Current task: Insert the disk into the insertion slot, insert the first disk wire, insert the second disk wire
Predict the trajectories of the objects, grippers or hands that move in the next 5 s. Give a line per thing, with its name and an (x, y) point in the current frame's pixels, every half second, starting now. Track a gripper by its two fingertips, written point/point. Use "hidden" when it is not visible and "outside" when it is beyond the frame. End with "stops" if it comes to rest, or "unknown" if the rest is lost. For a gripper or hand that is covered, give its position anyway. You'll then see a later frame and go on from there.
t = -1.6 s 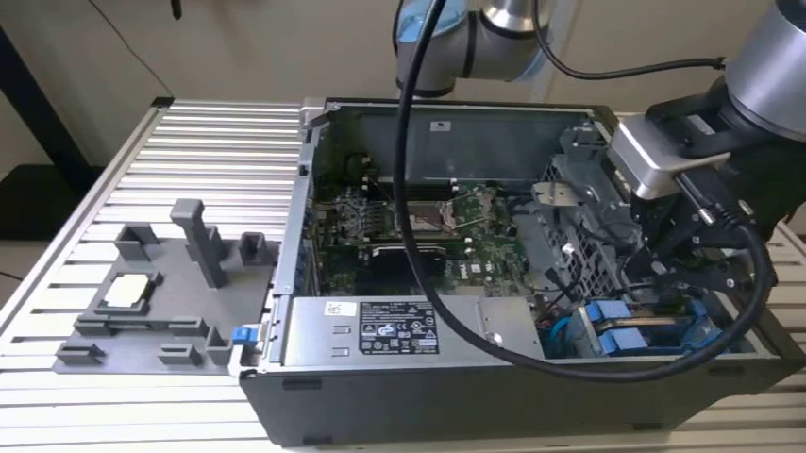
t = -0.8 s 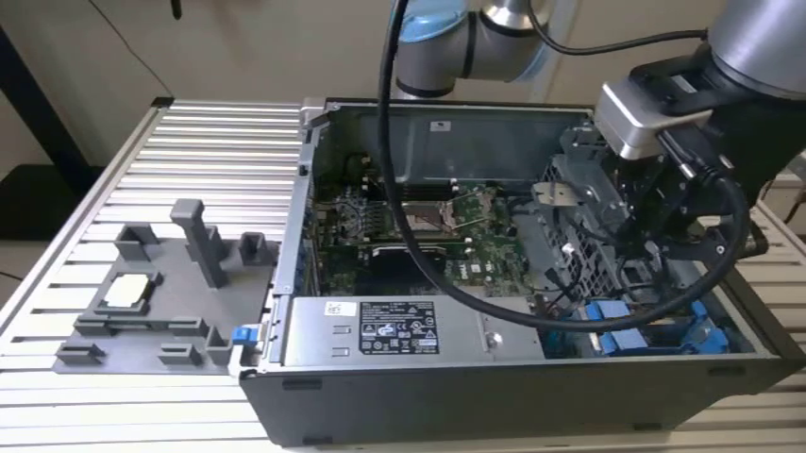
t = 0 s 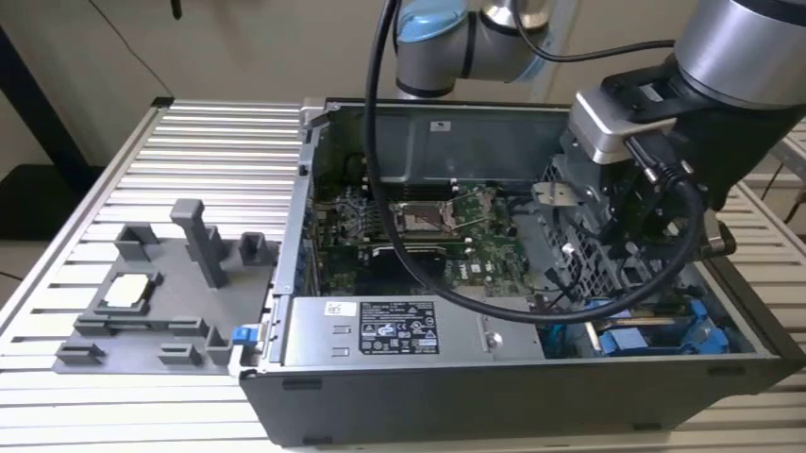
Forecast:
black disk cable: (597, 235) (599, 237) (602, 239) (604, 240) (607, 243) (612, 248) (618, 253) (622, 257) stops
gripper: (610, 238)/(619, 251) (609, 241)/(617, 254) (611, 244)/(616, 253) (617, 253)/(621, 259) (628, 267)/(632, 273) (637, 277)/(641, 284) (653, 282)/(657, 288) (656, 287)/(660, 293) (650, 291)/(654, 297) stops

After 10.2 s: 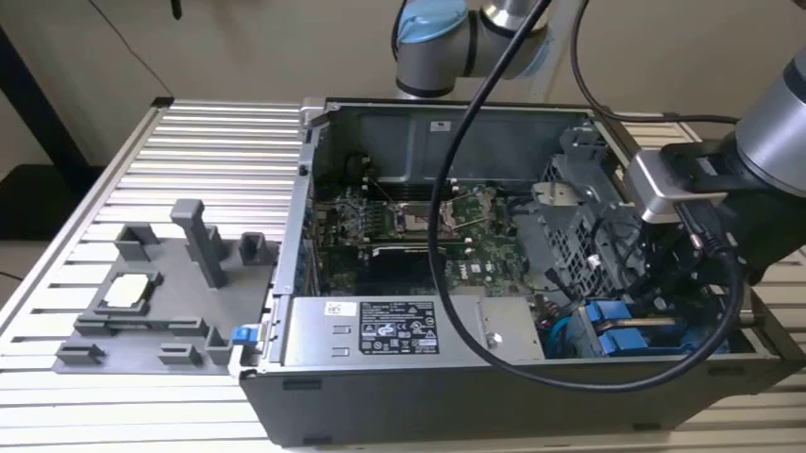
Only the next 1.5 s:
gripper: (641, 296)/(644, 302) (635, 289)/(644, 309) (635, 284)/(644, 305) (641, 275)/(650, 296)

